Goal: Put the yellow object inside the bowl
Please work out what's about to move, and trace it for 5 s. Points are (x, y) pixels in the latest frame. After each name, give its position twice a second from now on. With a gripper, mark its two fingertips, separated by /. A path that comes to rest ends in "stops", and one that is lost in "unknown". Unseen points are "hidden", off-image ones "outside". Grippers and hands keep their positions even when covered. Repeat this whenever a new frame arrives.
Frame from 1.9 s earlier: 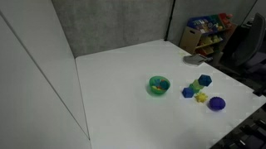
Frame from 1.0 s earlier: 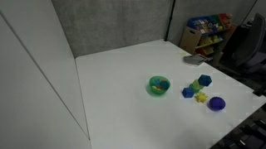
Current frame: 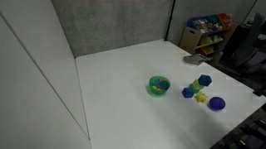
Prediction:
gripper: (264, 45)/(257, 49) (244, 61)/(232, 64) (234, 69)/(221, 73) (233, 71)/(221, 75) (226, 76)/(215, 79) (225, 85)/(214, 89) (223, 89)/(212, 92) (221, 91)/(211, 95) (216, 91)/(205, 94) (213, 91)/(202, 94) (210, 94)/(201, 96)

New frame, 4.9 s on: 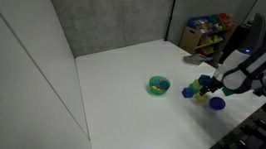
yellow spiky toy: (201, 98) (201, 97) (200, 96) (199, 95) (193, 85) (186, 75) (177, 73) (167, 72) (161, 76) (159, 79) (159, 79)
gripper: (212, 93)/(201, 96) (207, 95)/(202, 96) (205, 94)/(203, 95) (202, 93)/(201, 94) (198, 85)/(196, 85) (190, 72)/(189, 72) (181, 67)/(180, 67) (170, 70)/(169, 70) (163, 72)/(162, 72) (166, 72)/(158, 72) (175, 63)/(163, 64)

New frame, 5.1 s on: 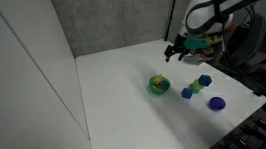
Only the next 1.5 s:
gripper: (179, 61)/(168, 62) (202, 59)/(189, 61) (235, 50)/(222, 53) outside/(251, 34)

